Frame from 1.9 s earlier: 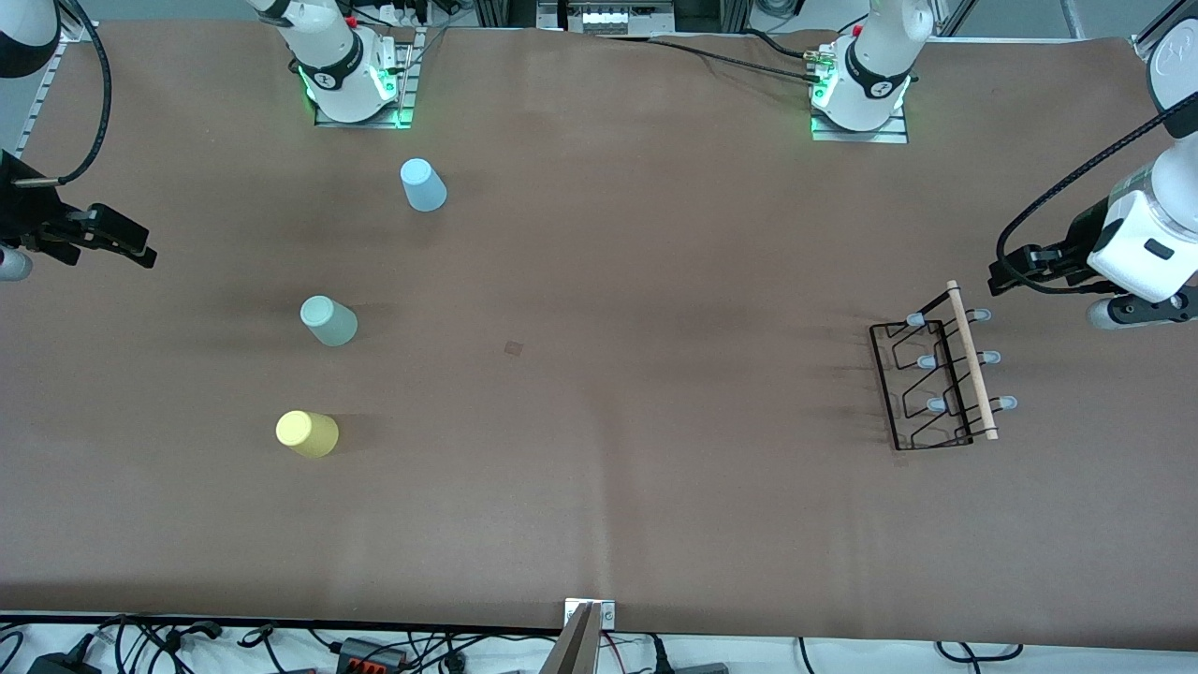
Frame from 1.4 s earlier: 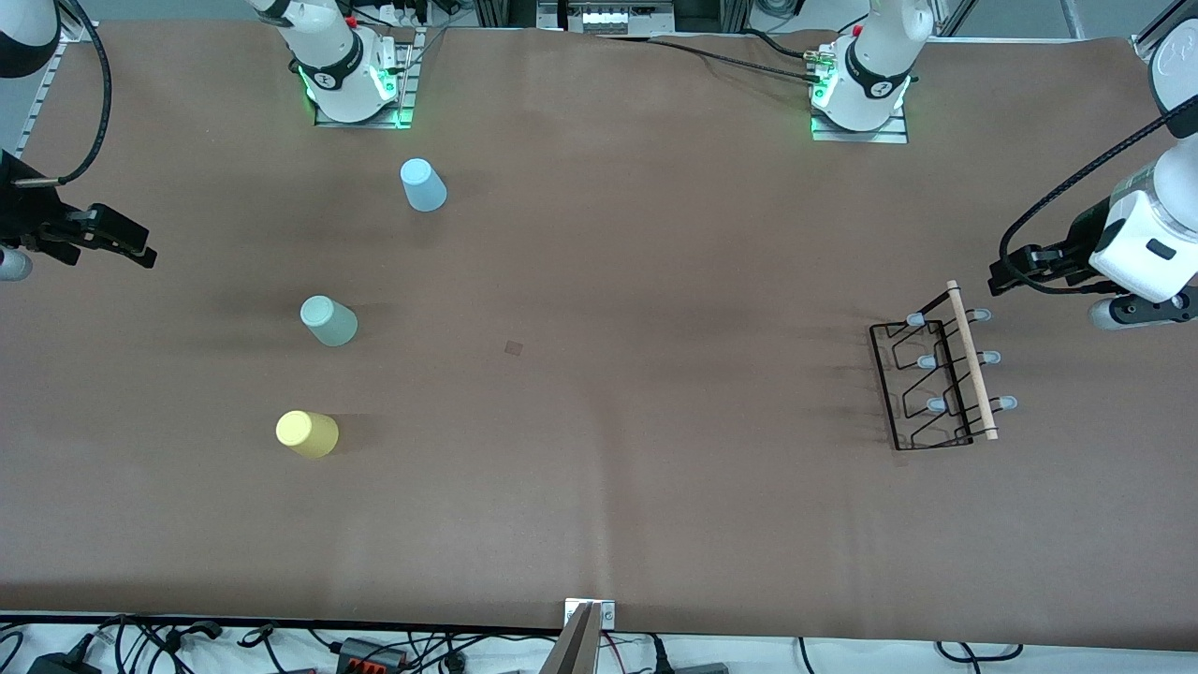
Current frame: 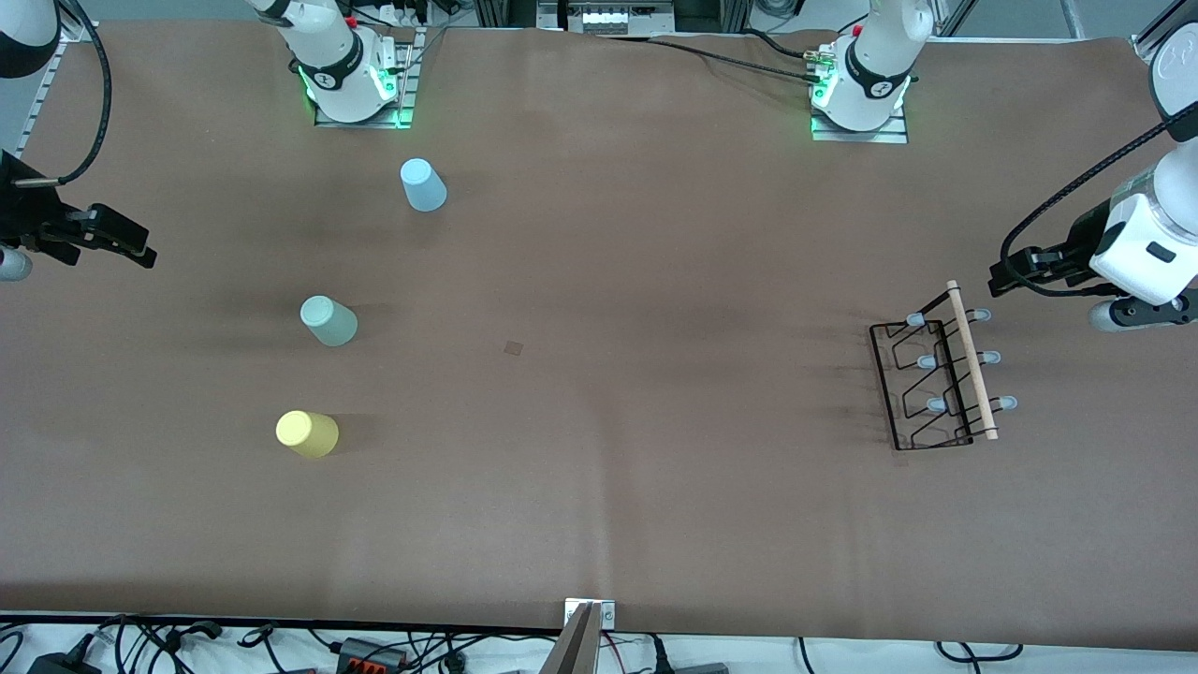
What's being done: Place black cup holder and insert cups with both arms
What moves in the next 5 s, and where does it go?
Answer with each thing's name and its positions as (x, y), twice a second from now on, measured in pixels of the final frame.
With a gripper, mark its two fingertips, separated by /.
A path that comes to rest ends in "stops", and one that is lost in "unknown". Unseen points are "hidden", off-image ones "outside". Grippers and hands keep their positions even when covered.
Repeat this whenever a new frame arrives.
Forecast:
black wire cup holder with wooden handle: (938, 374) (938, 374) (938, 374) (938, 374) (938, 374) (926, 372) (844, 351) (761, 331) (683, 312) (642, 308) (601, 304)
robot's left gripper: (994, 289)/(1064, 280) (993, 290)/(1063, 281) (992, 295)/(1060, 286) (949, 334)/(1011, 331) (936, 350)/(990, 348) (946, 353)/(973, 352) (944, 351)/(954, 351) (843, 318)/(854, 319) (683, 274)/(694, 275) (597, 275)/(607, 275) (571, 275)/(580, 275)
robot's right gripper: (78, 259)/(149, 262) (79, 259)/(149, 262) (81, 261)/(151, 264) (82, 262)/(153, 265) (97, 271)/(166, 274) (161, 292)/(224, 293) (240, 317)/(296, 319) (277, 314)/(327, 317) (300, 312)/(347, 316) stops

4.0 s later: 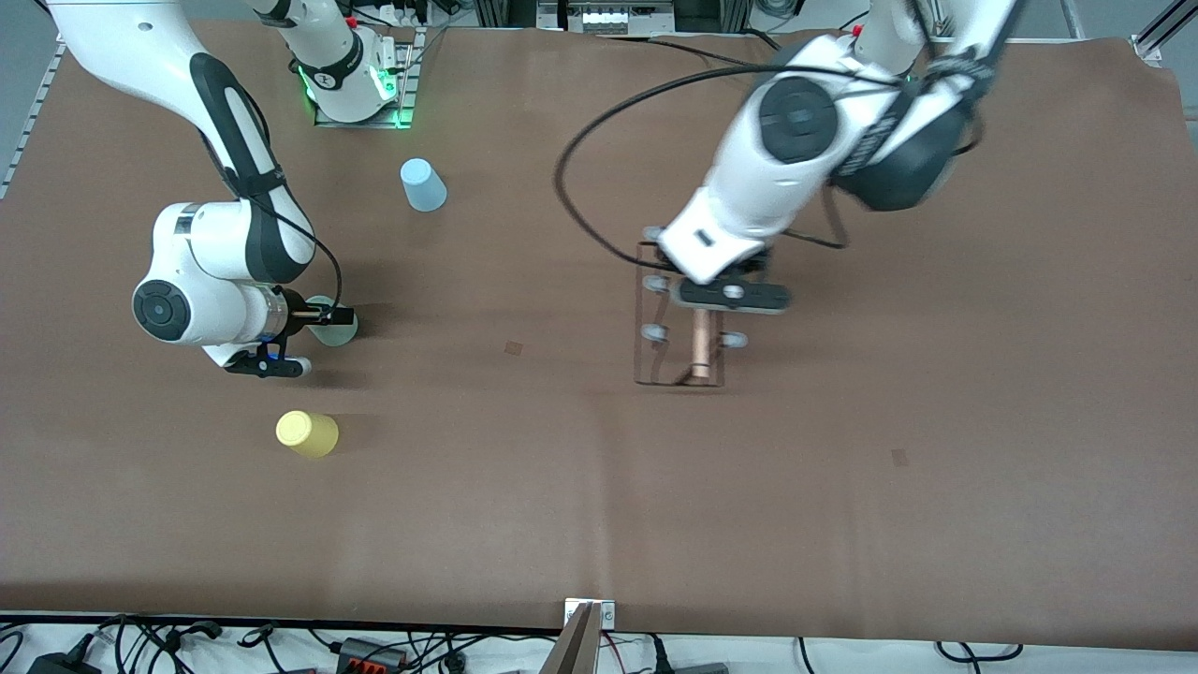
black wire cup holder with wooden handle: (687, 313) (646, 308) (605, 304) (578, 301) stops
pale green cup: (329, 320) (329, 320) (329, 320) (335, 319) (351, 315) (367, 311) (407, 298) (497, 262) (530, 251) (539, 250) (544, 252)
robot's left gripper: (695, 277)/(706, 278) (602, 274)/(612, 274) (572, 275)/(581, 275) (566, 280)/(583, 280) (602, 308)/(661, 305) (780, 307)/(851, 298) (916, 289)/(993, 288) (952, 288)/(1028, 292) (960, 263)/(1032, 266) stops
robot's right gripper: (298, 312)/(346, 316) (300, 312)/(347, 315) (295, 311)/(343, 314) (304, 312)/(337, 314) (284, 320)/(319, 322) (287, 323)/(325, 323) (394, 278)/(434, 273) (472, 243)/(511, 234) (505, 235)/(542, 225) (509, 237)/(545, 228) (517, 249)/(553, 241)

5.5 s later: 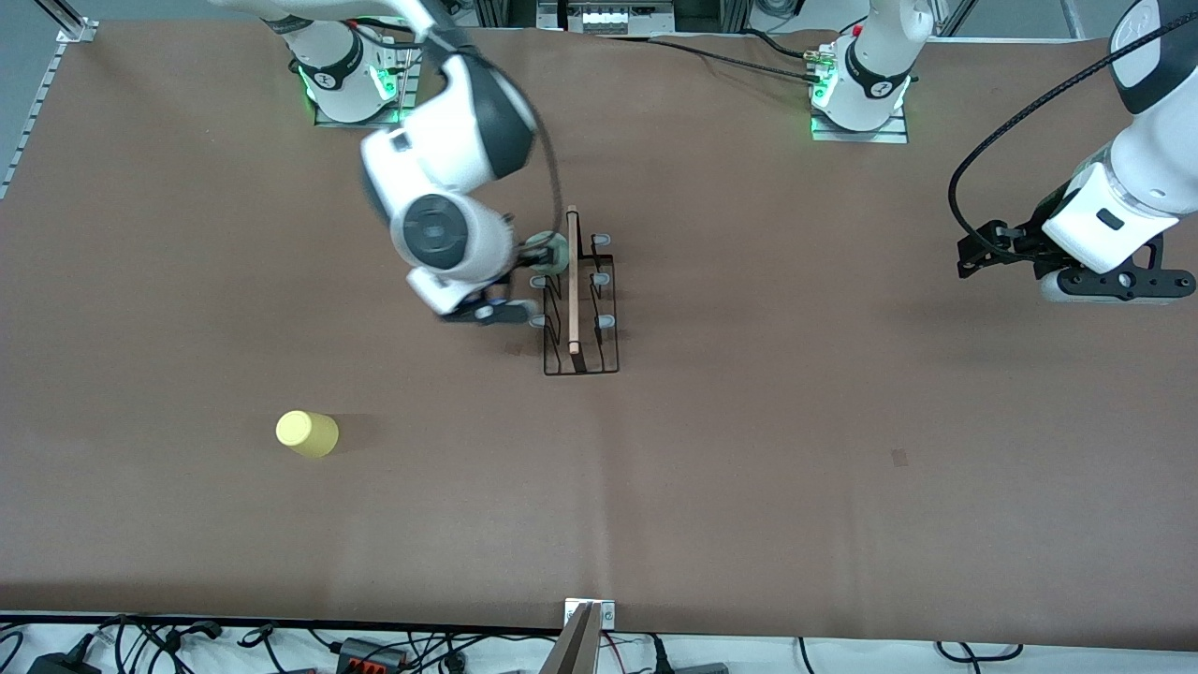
yellow cup: (307, 433) (307, 433) (307, 433) (307, 433) (305, 433) (313, 427) (342, 412) (480, 367) (526, 345) (541, 330) (542, 330)
robot's right gripper: (481, 259)/(537, 260) (331, 363)/(383, 382) (270, 410)/(323, 420) (261, 422)/(314, 428) (264, 430)/(316, 434) (275, 434)/(311, 436) (314, 413)/(356, 410) (456, 361)/(498, 360) (498, 341)/(538, 340) (518, 325)/(557, 323) (515, 328)/(557, 329)

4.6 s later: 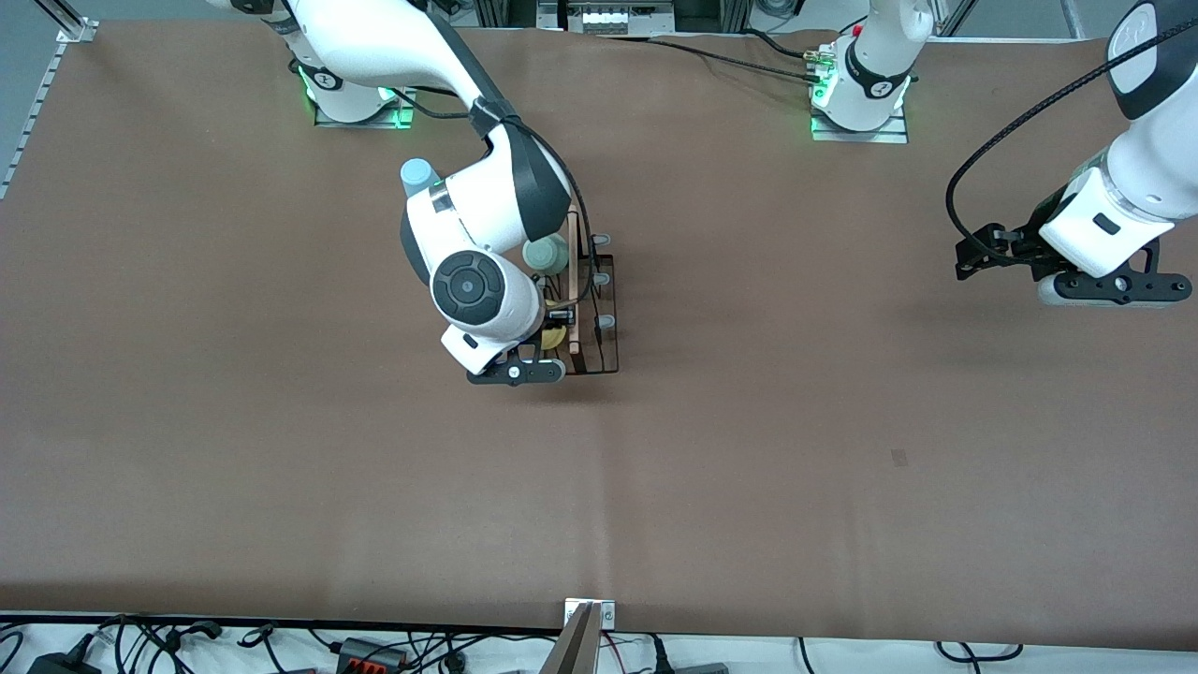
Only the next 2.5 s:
robot's right gripper: (518, 324)/(556, 323) (514, 327)/(560, 329) (462, 326)/(523, 332) (319, 354)/(385, 361) (138, 351)/(206, 366) (50, 332)/(122, 339)

